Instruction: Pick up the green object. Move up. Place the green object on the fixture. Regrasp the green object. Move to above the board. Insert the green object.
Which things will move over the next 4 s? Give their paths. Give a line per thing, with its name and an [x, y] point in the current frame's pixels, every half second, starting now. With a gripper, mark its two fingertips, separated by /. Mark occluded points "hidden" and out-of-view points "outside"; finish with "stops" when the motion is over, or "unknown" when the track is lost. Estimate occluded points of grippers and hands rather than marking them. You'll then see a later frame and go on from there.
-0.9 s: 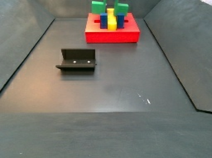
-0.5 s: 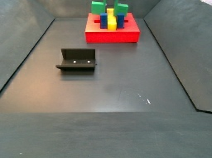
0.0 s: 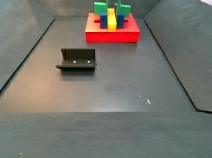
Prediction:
green arch-shaped block: [113, 6] [113, 8] [113, 11] [113, 13] [112, 16] [112, 18] stops
gripper: outside outside/[116, 1] [108, 2]/[116, 3] [108, 5]/[116, 6] [108, 10]/[116, 11] [108, 12]/[115, 13] [108, 12]/[115, 14] [106, 14]/[114, 14] [106, 15]/[113, 15]

